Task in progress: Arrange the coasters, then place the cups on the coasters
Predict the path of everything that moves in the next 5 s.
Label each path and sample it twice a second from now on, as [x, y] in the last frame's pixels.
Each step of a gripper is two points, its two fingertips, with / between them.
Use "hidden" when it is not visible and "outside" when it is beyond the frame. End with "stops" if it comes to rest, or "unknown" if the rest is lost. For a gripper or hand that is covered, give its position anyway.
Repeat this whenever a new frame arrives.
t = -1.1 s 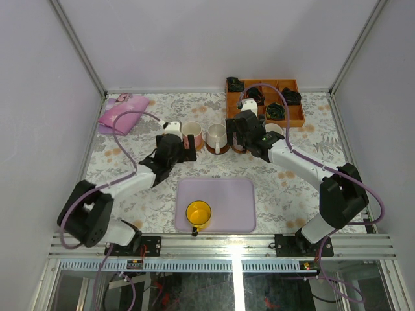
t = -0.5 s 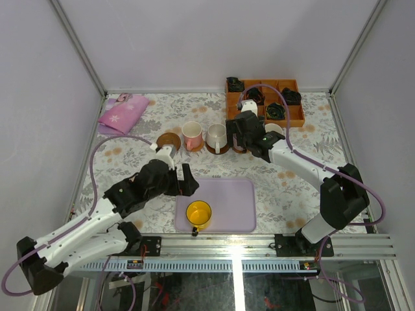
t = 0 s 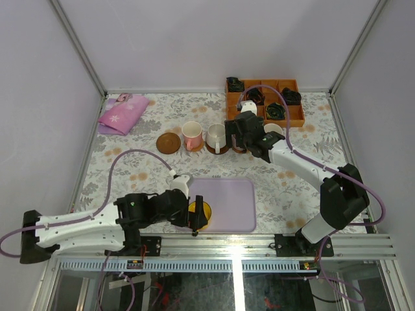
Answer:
yellow mug with black handle: [198, 216] [198, 215] [197, 209] [191, 201] [179, 174] hidden [161, 148] [164, 142] [166, 137] stops
robot's left gripper: [186, 216]/[207, 222] [185, 221]/[204, 227] [188, 223]/[194, 225] [185, 215]/[187, 215] [177, 189]/[179, 189] [166, 169]/[168, 169] [160, 151]/[163, 150] [164, 146]/[166, 145] [165, 146]/[167, 146] [164, 148]/[166, 148] [162, 146]/[170, 145]

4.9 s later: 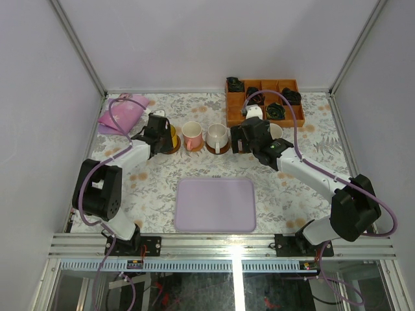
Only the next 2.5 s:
robot's left gripper: [162, 147]/[169, 146] [158, 144]/[170, 142] [140, 135]/[163, 129] [106, 141]/[128, 128] [99, 153]/[121, 139] [103, 159]/[124, 145]
robot's right gripper: [236, 143]/[258, 139] [236, 143]/[258, 139] [267, 123]/[291, 126] [324, 131]/[344, 146] [326, 142]/[347, 158] [325, 145]/[346, 161]

